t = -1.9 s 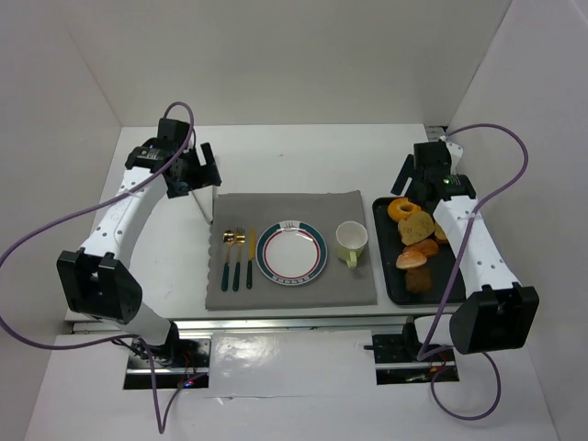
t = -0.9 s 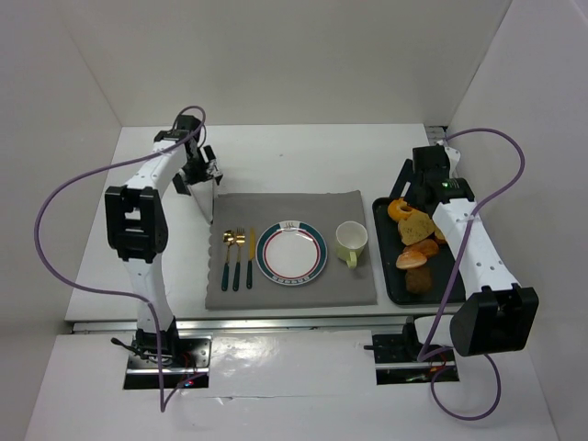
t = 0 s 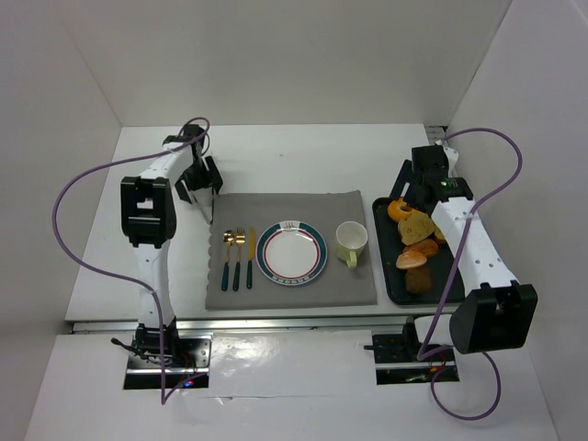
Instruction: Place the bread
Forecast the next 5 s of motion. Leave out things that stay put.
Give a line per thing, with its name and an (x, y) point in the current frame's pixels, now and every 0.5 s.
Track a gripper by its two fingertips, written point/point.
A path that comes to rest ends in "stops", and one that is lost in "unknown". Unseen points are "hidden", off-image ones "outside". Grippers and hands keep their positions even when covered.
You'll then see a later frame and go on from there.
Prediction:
metal tongs: (204, 192) (203, 192) (198, 160) (290, 194) (307, 207) (363, 234) (384, 227) (384, 229) (384, 229) (387, 223) (365, 226)
yellow bread slice: (416, 227) (416, 227) (416, 227) (416, 227) (416, 227) (416, 227) (416, 227) (416, 227) (417, 226) (428, 220) (412, 223)
robot's left gripper: (191, 202)/(215, 193) (198, 193)/(204, 191) (200, 155)/(202, 155) (285, 202)/(296, 207) (295, 210)/(309, 219) (356, 238)/(369, 247) (374, 228)/(390, 233) (373, 230)/(389, 235) (381, 237)/(386, 238) (386, 228)/(392, 229) (372, 237)/(377, 240)
robot's right gripper: (400, 197)/(432, 209) (399, 198)/(430, 210) (399, 187)/(431, 200) (416, 164)/(448, 180) (421, 163)/(454, 180) (431, 146)/(464, 165) (428, 146)/(461, 165) (426, 147)/(460, 166) stops

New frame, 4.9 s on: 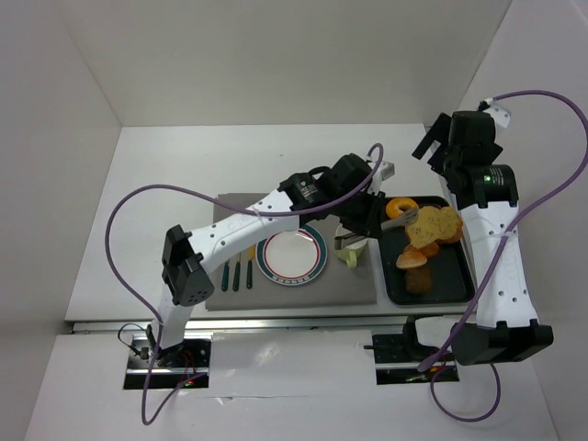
metal tongs: (378, 227) (315, 222) (261, 231) (257, 253) (280, 234) (332, 260) (370, 275) (381, 277) (382, 279) (380, 282) (378, 272)
yellow bread slice: (424, 226) (363, 210) (301, 216) (288, 242) stops
dark brown bread piece: (418, 279) (418, 279) (418, 279) (418, 279) (418, 279) (418, 279) (418, 279) (418, 279) (418, 279) (419, 279) (420, 266)
robot's left gripper: (376, 234)/(381, 236) (327, 231)/(332, 233) (256, 239)/(262, 239) (246, 262)/(266, 260) (257, 235)/(274, 236) (337, 268)/(349, 278) (363, 277)/(376, 285) (371, 280)/(385, 288) (370, 280)/(386, 289) (372, 285)/(382, 291) (370, 276)/(379, 281)
robot's right gripper: (425, 149)/(458, 168) (422, 151)/(455, 170) (418, 154)/(451, 173) (416, 157)/(448, 175) (414, 161)/(446, 179) (417, 159)/(449, 177) stops

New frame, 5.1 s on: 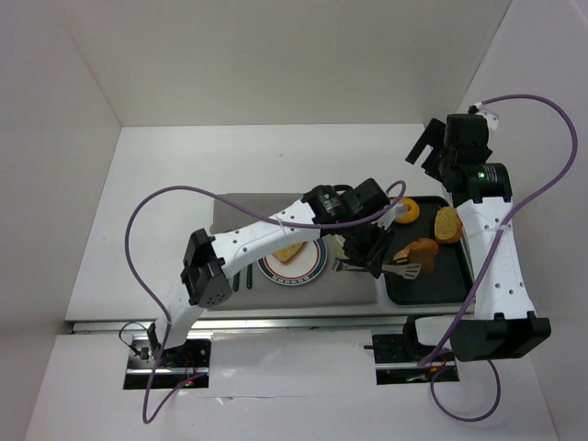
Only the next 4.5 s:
metal tongs: (378, 267) (362, 253) (311, 228) (279, 252) (277, 278) (254, 240) (239, 182) (271, 164) (294, 176) (294, 176)
dark brown bread piece: (421, 261) (410, 241) (350, 200) (312, 225) (310, 255) stops
oval golden bun: (409, 257) (410, 261) (413, 270) stops
robot's left gripper: (369, 271)/(379, 276) (360, 261)/(369, 267) (308, 231)/(318, 235) (273, 258)/(284, 260) (269, 282)/(282, 286) (261, 267)/(281, 271) (231, 182)/(249, 178) (262, 172)/(277, 170) (281, 182)/(305, 176) (259, 149)/(287, 143)
robot's right gripper: (416, 155)/(449, 173) (416, 155)/(448, 173) (415, 154)/(447, 172) (410, 153)/(442, 171) (407, 155)/(438, 173) (406, 155)/(437, 173) (403, 156)/(433, 174) (397, 163)/(427, 181) (397, 163)/(426, 181) (390, 175)/(420, 191)

